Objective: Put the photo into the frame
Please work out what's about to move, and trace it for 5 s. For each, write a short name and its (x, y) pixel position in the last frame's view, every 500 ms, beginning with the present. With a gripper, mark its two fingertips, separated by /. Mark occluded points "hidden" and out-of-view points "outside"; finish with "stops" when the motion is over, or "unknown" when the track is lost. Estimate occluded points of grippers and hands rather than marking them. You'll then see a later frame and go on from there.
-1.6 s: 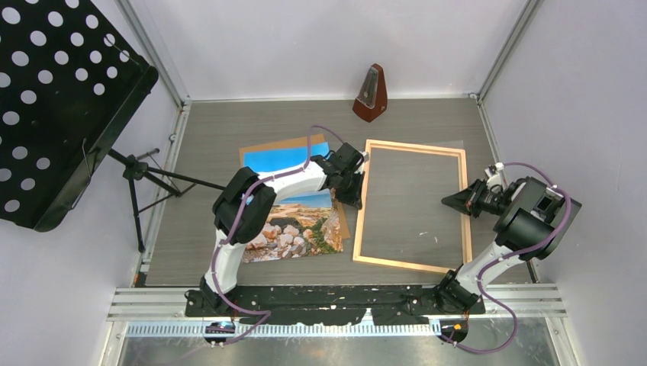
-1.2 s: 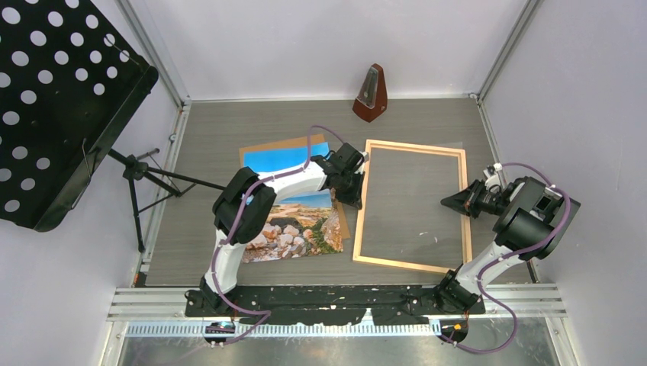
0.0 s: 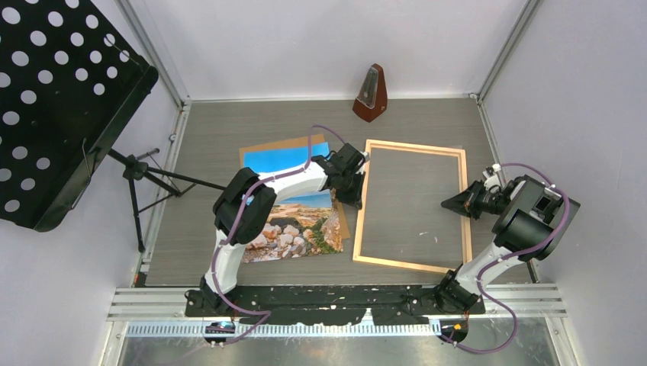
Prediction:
robot's right gripper: (442, 204)/(442, 204) (442, 204)/(442, 205) (442, 203)/(442, 204) (443, 202)/(443, 203) (443, 202)/(443, 203) (442, 203)/(442, 203) (442, 202)/(443, 204) (440, 202)/(441, 203) (437, 198)/(438, 199) (431, 196)/(432, 197) (429, 195)/(430, 196)

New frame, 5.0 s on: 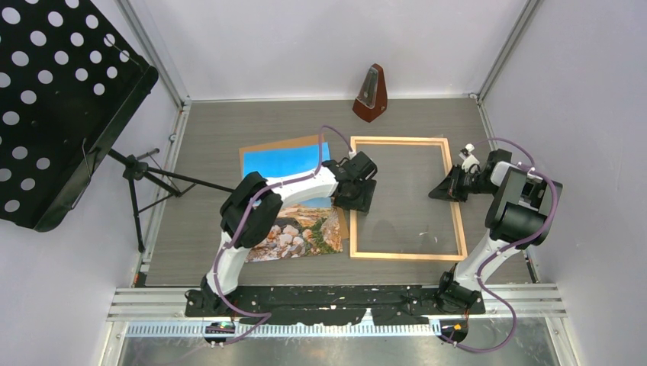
robot's left gripper: (349, 209)/(366, 213) (344, 206)/(364, 212) (359, 182)/(380, 192) (381, 190)/(401, 203) (392, 185)/(413, 198) (394, 190)/(415, 203) stops

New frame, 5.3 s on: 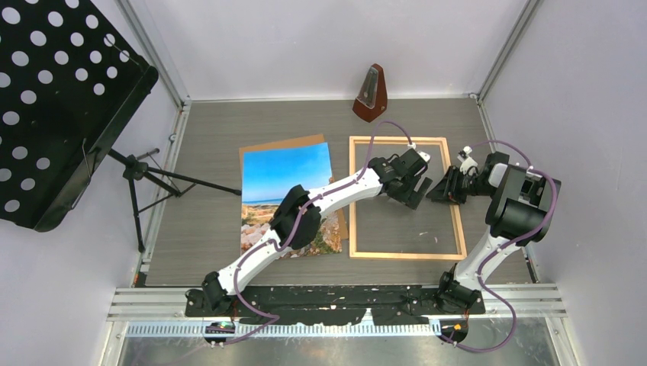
robot's left gripper: (394, 194)/(416, 206) (394, 194)/(416, 206) (394, 194)/(416, 206) (393, 192)/(416, 203) (393, 193)/(415, 204) (380, 194)/(402, 208) (347, 182)/(369, 202) (296, 185)/(318, 202) (265, 183)/(289, 196) (245, 196)/(270, 203) (235, 210)/(258, 215)
robot's right gripper: (427, 196)/(432, 199) (427, 195)/(435, 200) (432, 195)/(443, 200) (441, 187)/(454, 191) (446, 185)/(460, 188) (448, 191)/(463, 193) (450, 195)/(463, 197) (451, 196)/(456, 197) (452, 189)/(456, 190) (440, 177)/(459, 182) (382, 161)/(403, 153)

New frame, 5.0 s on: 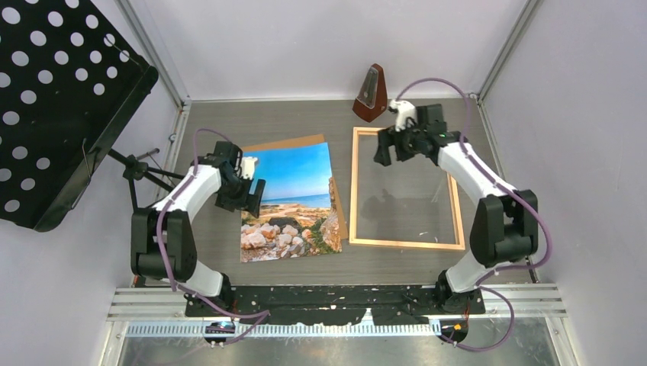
seaside landscape photo: (288, 202) (288, 202) (288, 202) (288, 202) (289, 202) (290, 201) (293, 197) (299, 190) (303, 187) (305, 186) (308, 185)
robot's left gripper: (235, 211)/(258, 216) (238, 219)/(260, 219) (242, 218)/(262, 217) (242, 216)/(261, 216) (243, 216)/(262, 216) (243, 215)/(262, 215) (238, 207)/(258, 207) (263, 174)/(286, 179) (311, 153)/(337, 159) (321, 167)/(347, 173) (325, 167)/(349, 174)
robot's right gripper: (376, 159)/(396, 151) (329, 153)/(347, 144) (324, 155)/(341, 150) (320, 151)/(334, 148) (322, 152)/(327, 151) (325, 152)/(326, 152) (328, 143)/(329, 142) (329, 130)/(330, 130) (331, 129)/(332, 130) (339, 126)/(339, 126) (347, 127)/(347, 127)

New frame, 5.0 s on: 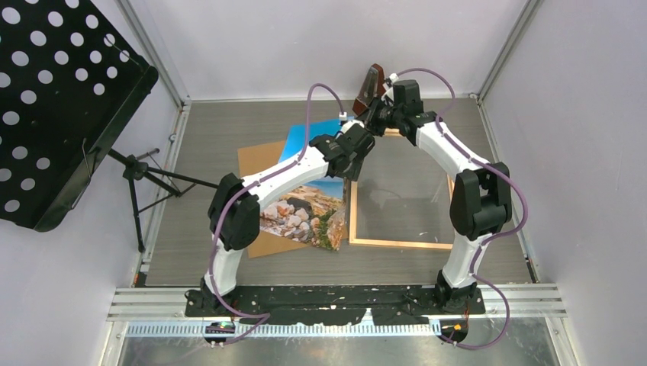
seaside landscape photo: (308, 185) (309, 184) (313, 185) (315, 186) (316, 185) (318, 188) (319, 189) (319, 171) (319, 145) (322, 148) (326, 143)
robot's left gripper: (326, 167)/(349, 174) (330, 167)/(348, 173) (331, 166)/(354, 174) (336, 167)/(355, 175) (341, 169)/(350, 172) (348, 170)/(348, 170) (352, 186)/(352, 186) (344, 145)/(344, 145) (329, 116)/(329, 116) stops
robot's right gripper: (347, 128)/(348, 128) (351, 129)/(352, 130) (355, 130)/(355, 130) (359, 133)/(360, 133) (361, 135)/(361, 135) (362, 130)/(364, 132) (355, 110)/(368, 125) (391, 94)/(404, 105) (385, 133)/(395, 135) (364, 152)/(371, 150) (352, 162)/(357, 160)

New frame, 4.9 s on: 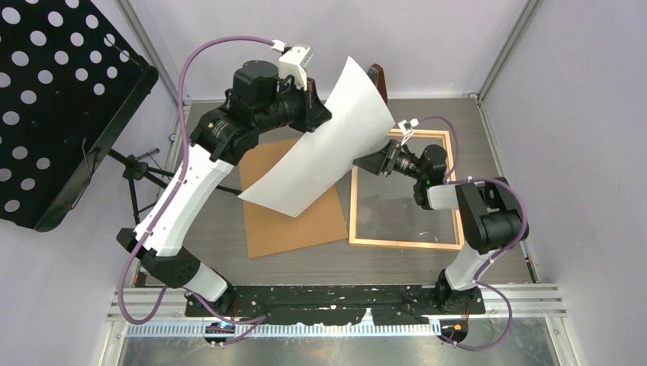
seaside landscape photo: (326, 144) (328, 142) (355, 141) (370, 153) (360, 174) (352, 181) (354, 191) (357, 199) (358, 202) (362, 197) (366, 188)
robot's left gripper: (330, 113)/(331, 113) (327, 110)/(327, 110) (363, 113)/(363, 113) (366, 125)/(367, 125) (343, 135)/(343, 135) (325, 134)/(326, 133) (322, 144)/(322, 144) (323, 165)/(323, 164) (322, 172)/(323, 172) (329, 159)/(329, 158) (336, 151)/(337, 151)
robot's right gripper: (354, 161)/(359, 160) (357, 156)/(361, 153) (400, 150)/(415, 144) (423, 151)/(440, 154) (424, 153)/(442, 156) (425, 154)/(443, 158) (425, 158)/(444, 163) (423, 171)/(443, 176) (417, 174)/(436, 179) (433, 170)/(457, 176) (445, 174)/(466, 178)

